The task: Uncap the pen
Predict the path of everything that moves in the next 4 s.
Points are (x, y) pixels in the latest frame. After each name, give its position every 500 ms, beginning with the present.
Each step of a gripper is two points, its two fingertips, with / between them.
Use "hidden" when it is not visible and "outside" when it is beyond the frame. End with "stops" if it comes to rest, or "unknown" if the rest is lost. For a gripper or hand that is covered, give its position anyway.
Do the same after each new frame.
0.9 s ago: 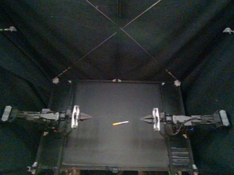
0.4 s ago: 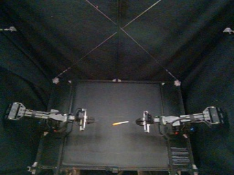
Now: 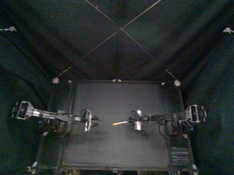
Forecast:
orange pen cap: (116, 124) (116, 124) (115, 122) (114, 122) (113, 122) (112, 122) (111, 122) (108, 122) (106, 121)
robot's left gripper: (101, 120)/(100, 127) (103, 120)/(102, 128) (103, 119)/(103, 128) (110, 119)/(110, 128) (113, 118)/(113, 126) (113, 119)/(113, 125) (112, 120)/(112, 124) (108, 120)/(108, 124) (107, 119)/(106, 124)
robot's right gripper: (132, 125)/(132, 121) (128, 128)/(128, 121) (128, 127)/(128, 123) (126, 125)/(126, 121) (126, 127)/(126, 123) (125, 127)/(125, 123) (126, 127)/(126, 123) (130, 127)/(130, 123) (133, 126)/(133, 122)

